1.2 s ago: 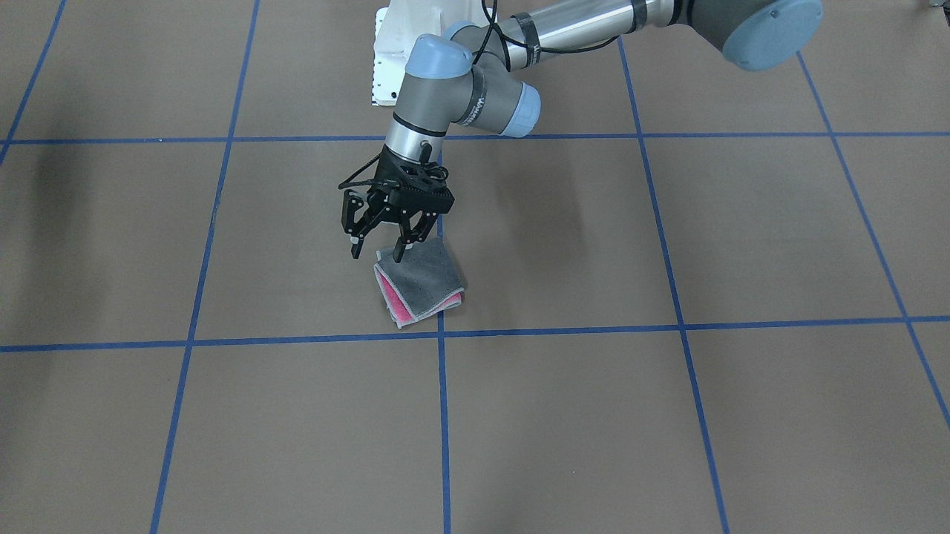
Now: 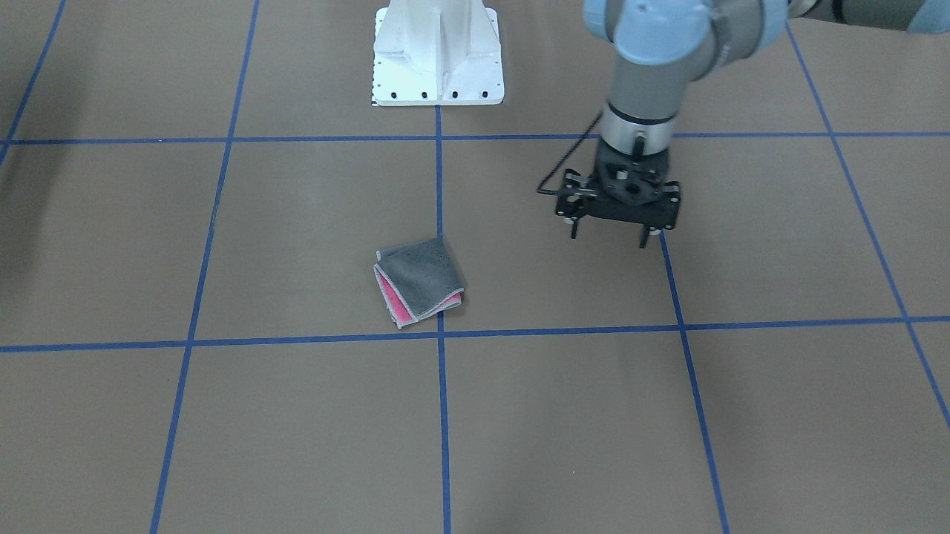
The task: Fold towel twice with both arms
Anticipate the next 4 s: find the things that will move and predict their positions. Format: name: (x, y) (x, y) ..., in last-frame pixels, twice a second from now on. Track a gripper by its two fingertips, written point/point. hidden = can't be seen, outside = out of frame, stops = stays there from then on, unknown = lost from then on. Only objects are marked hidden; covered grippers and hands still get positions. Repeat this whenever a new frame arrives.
robot's left gripper: (637, 244)/(575, 234) (830, 247)/(766, 234) (922, 226)/(860, 217) outside/(943, 180) outside stops

